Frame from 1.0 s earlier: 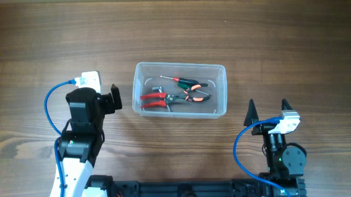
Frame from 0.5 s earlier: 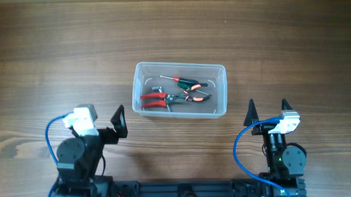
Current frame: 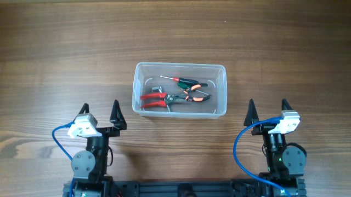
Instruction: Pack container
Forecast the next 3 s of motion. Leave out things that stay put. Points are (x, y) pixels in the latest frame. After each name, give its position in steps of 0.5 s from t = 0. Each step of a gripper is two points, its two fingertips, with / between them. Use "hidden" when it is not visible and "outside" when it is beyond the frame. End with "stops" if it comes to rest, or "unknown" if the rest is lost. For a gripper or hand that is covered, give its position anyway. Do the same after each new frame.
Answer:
robot's left gripper: (87, 104)/(115, 101) (96, 104)/(125, 105) (99, 104)/(127, 106) (100, 103)/(130, 108) stops

